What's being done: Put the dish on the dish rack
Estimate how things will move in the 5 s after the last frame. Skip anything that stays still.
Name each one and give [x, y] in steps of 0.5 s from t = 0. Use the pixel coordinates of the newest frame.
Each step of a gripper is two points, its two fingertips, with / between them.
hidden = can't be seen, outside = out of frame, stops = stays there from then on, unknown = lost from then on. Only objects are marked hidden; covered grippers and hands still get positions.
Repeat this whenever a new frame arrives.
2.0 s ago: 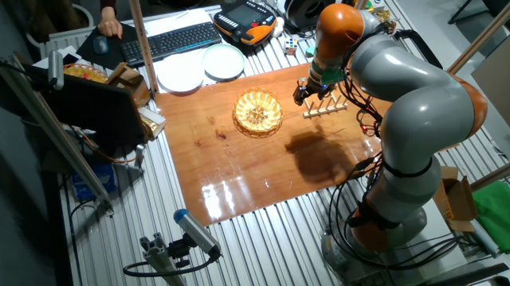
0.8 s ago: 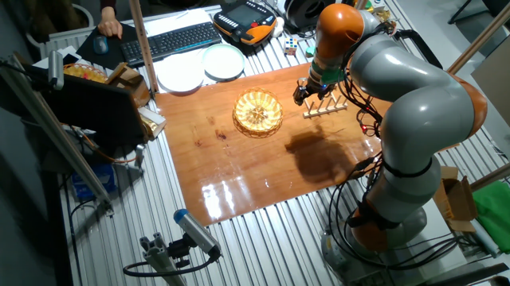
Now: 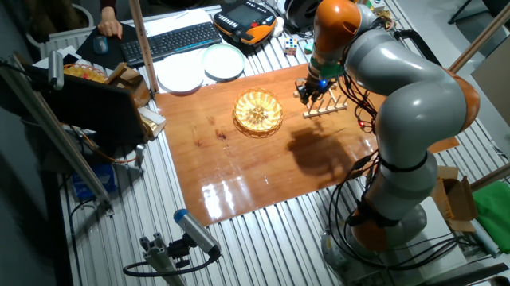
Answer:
gripper: [303, 102]/[312, 100] [307, 101]/[307, 101] [303, 99]/[303, 99] [298, 99]/[298, 99] [294, 100]/[294, 100] [292, 101]/[292, 101] stops

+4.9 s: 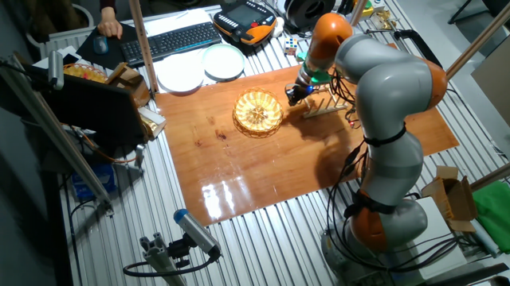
gripper: [290, 104]/[290, 104] [290, 104]/[290, 104] [287, 104]/[288, 104] [282, 105]/[287, 104] [280, 105]/[284, 104] [277, 107]/[283, 106] [275, 108]/[281, 107] [274, 109]/[280, 108] [272, 109]/[279, 109] stops

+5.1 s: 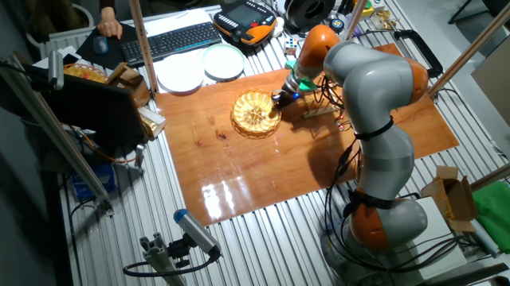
amber translucent dish: [256, 113] [255, 113] [259, 110] [265, 108] [270, 107] [274, 105] [276, 105] [276, 104] [278, 103] [283, 99] [287, 95]
gripper: [273, 110]/[274, 109] [273, 108]/[275, 108] [278, 103]/[279, 103] [283, 100]/[285, 100] [288, 99]/[289, 99] [292, 97]/[293, 96] [293, 96]/[295, 96] [293, 96]/[295, 96] [294, 96]/[295, 96] [295, 92]/[297, 92] [303, 86]/[304, 86]

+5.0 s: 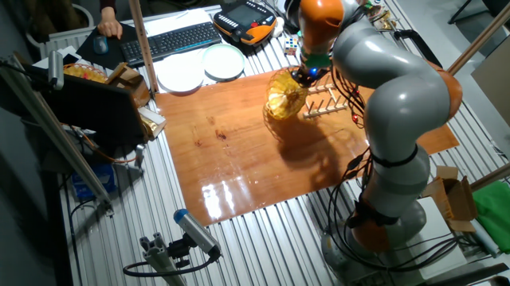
amber translucent dish: [287, 95] [294, 92] [299, 90] [305, 89] [307, 89] [308, 89] [314, 87] [321, 85] [325, 84] stops
gripper: [303, 86]/[304, 86] [311, 82]/[313, 81] [317, 79]/[318, 79] [322, 78]/[323, 78] [323, 78]/[325, 78] [323, 78]/[325, 78] [329, 74]/[330, 74] [337, 69]/[339, 69] [342, 67]/[344, 67] stops

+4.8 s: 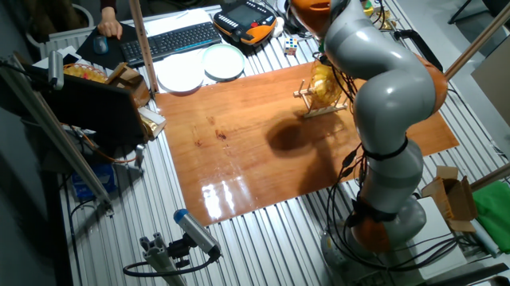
amber translucent dish: [325, 84] [324, 85] [324, 85] [324, 86] [324, 87] [323, 88] [322, 89] [321, 90] [318, 91] stops
gripper: [340, 65]/[342, 65] [339, 65]/[340, 64] [337, 65]/[338, 64] [335, 65]/[336, 64] [334, 65]/[336, 65] [334, 66]/[335, 65] [333, 66]/[334, 65] [331, 67]/[333, 66] [329, 68]/[330, 67] [327, 70]/[328, 69] [325, 71]/[326, 70]

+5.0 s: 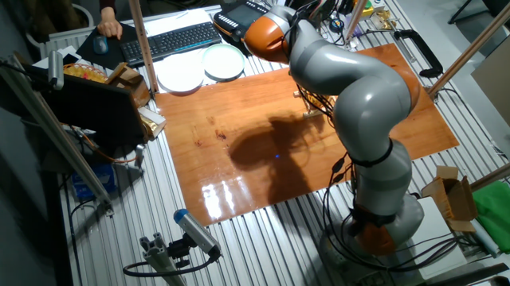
gripper: [325, 71]/[327, 70] [324, 71]/[325, 71] [323, 72]/[324, 72] [322, 72]/[324, 72] [323, 72]/[324, 72] [321, 73]/[326, 71] [320, 74]/[325, 71] [321, 74]/[328, 71] [321, 74]/[327, 72] [319, 75]/[326, 73] [315, 78]/[324, 76]

